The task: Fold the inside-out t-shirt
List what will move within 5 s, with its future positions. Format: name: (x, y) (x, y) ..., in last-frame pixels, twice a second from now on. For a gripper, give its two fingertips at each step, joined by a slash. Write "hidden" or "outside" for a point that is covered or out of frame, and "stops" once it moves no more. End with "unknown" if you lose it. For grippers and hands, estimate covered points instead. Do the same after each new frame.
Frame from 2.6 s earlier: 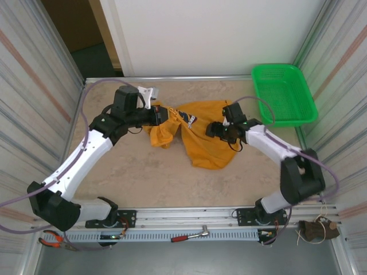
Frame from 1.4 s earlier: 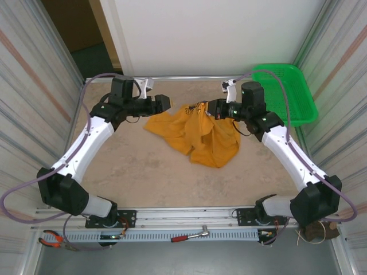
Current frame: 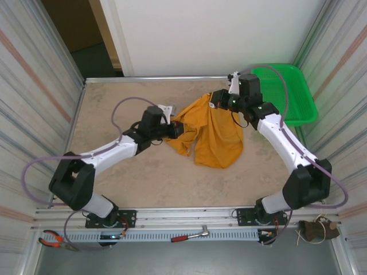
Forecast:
orange t-shirt: (210, 130) (206, 131) (202, 134) (203, 132) (205, 136) (204, 137) (204, 137) (203, 134) stops
robot's left gripper: (185, 128)/(185, 128) (191, 112)/(191, 112) (190, 110)/(190, 111) (166, 95)/(168, 94) (172, 108)/(184, 108) (178, 115)/(192, 114) (192, 120)/(192, 120) (180, 103)/(181, 103) (181, 98)/(181, 98) (183, 98)/(183, 98) (174, 91)/(176, 89)
robot's right gripper: (212, 97)/(212, 97) (210, 99)/(220, 101) (194, 116)/(204, 114) (207, 108)/(207, 108) (205, 109)/(205, 109) (203, 110)/(203, 110) (203, 110)/(203, 110) (204, 117)/(208, 118) (202, 98)/(212, 96) (192, 102)/(193, 102) (200, 104)/(200, 104)

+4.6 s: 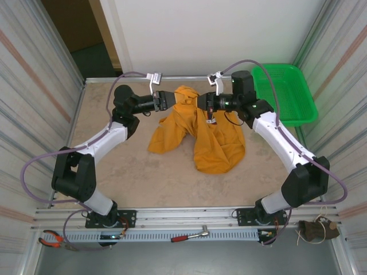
orange t-shirt: (202, 132) (203, 134) (205, 136) (205, 136) (205, 136) (203, 135) (203, 135) (205, 136) (207, 138) stops
robot's left gripper: (183, 97)/(183, 97) (173, 93)/(176, 91) (178, 96)/(187, 98) (187, 106)/(194, 106) (187, 97)/(187, 97) (188, 99)/(188, 99) (189, 99)/(189, 99) (184, 96)/(184, 95) (176, 96)/(183, 95) (197, 116)/(198, 116) (190, 121)/(196, 122)
robot's right gripper: (194, 101)/(194, 101) (200, 104)/(200, 104) (200, 103)/(200, 103) (200, 103)/(200, 103) (203, 104)/(207, 107) (203, 100)/(209, 99) (195, 105)/(196, 105) (208, 99)/(208, 99) (210, 99)/(210, 99) (209, 94)/(210, 94) (219, 102)/(219, 102)

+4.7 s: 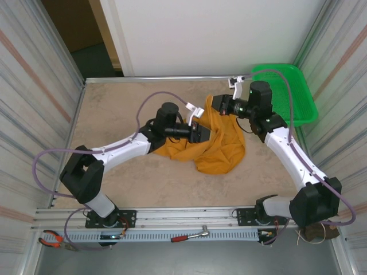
robot's left gripper: (212, 132)/(214, 135) (185, 108)/(192, 108) (208, 113)/(208, 113) (185, 100)/(186, 100) (186, 118)/(192, 119) (187, 131)/(194, 133) (186, 131)/(193, 133) (182, 126)/(192, 130) (178, 121)/(189, 125) (168, 138)/(182, 139) (166, 142)/(175, 140)
robot's right gripper: (210, 99)/(210, 99) (217, 101)/(217, 101) (216, 99)/(216, 99) (208, 147)/(208, 147) (223, 138)/(236, 140) (217, 140)/(225, 141) (218, 140)/(218, 140) (225, 92)/(225, 92) (227, 97)/(227, 97) (230, 94)/(230, 94) (232, 88)/(232, 88)

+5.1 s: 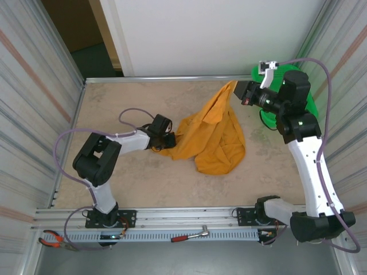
orange t-shirt: (210, 134) (202, 77) (207, 76) (182, 73) (142, 86) (139, 96) (127, 89) (162, 115) (179, 133) stops
robot's left gripper: (172, 143)/(174, 143) (130, 33)/(130, 33) (126, 9)/(127, 9) (107, 16)/(107, 16) (98, 3)/(98, 3) (110, 28)/(111, 28) (98, 8)/(98, 8) (171, 53)/(177, 47) (134, 94)/(145, 88) (118, 148)/(128, 139) (116, 156)/(125, 147)
robot's right gripper: (233, 83)/(233, 83) (269, 20)/(269, 20) (302, 7)/(302, 7) (282, 15)/(283, 15) (179, 63)/(179, 63) (215, 46)/(215, 46) (130, 102)/(130, 102) (222, 84)/(222, 84) (229, 96)/(229, 96) (231, 97)/(232, 97) (234, 94)/(235, 94)

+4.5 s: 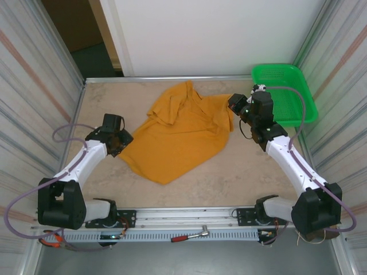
orange t-shirt: (179, 133) (180, 131) (181, 129) (191, 119) (198, 115) (188, 114) (182, 116) (184, 115) (185, 114) (187, 114) (202, 105)
robot's left gripper: (118, 148)/(128, 139) (116, 156)/(125, 147) (120, 144)/(120, 144) (104, 78)/(104, 78) (128, 77)/(129, 76) (120, 78)/(125, 73) (146, 131)/(155, 124) (183, 145)/(191, 138) (189, 151)/(196, 142) (194, 147)/(196, 144) (179, 114)/(179, 114)
robot's right gripper: (231, 97)/(232, 97) (234, 94)/(234, 94) (248, 78)/(248, 78) (271, 61)/(271, 61) (264, 60)/(264, 60) (243, 66)/(243, 66) (233, 62)/(233, 62) (226, 58)/(226, 58) (227, 57)/(227, 57) (227, 57)/(227, 57) (283, 52)/(283, 52)

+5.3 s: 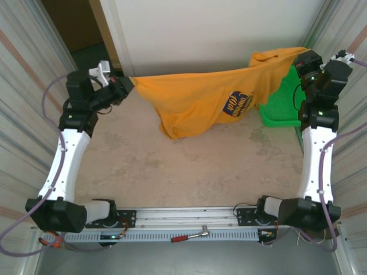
orange t-shirt: (217, 93) (212, 92) (208, 84) (203, 77) (195, 103) (190, 125) (194, 129) (193, 129) (193, 129) (195, 129) (201, 129)
robot's left gripper: (137, 82)/(137, 82) (115, 53)/(115, 53) (127, 39)/(128, 39) (121, 28)/(122, 28) (158, 45)/(158, 45) (225, 102)/(229, 101) (163, 119)/(172, 114) (155, 140)/(165, 139) (152, 144)/(161, 145) (166, 131)/(166, 131) (176, 116)/(176, 115)
robot's right gripper: (306, 52)/(306, 52) (318, 45)/(318, 45) (271, 54)/(271, 54) (277, 47)/(277, 47) (244, 98)/(249, 103) (270, 94)/(281, 105) (239, 111)/(251, 118) (198, 133)/(209, 135) (194, 135)/(204, 136) (181, 138)/(191, 135) (173, 131)/(182, 126)

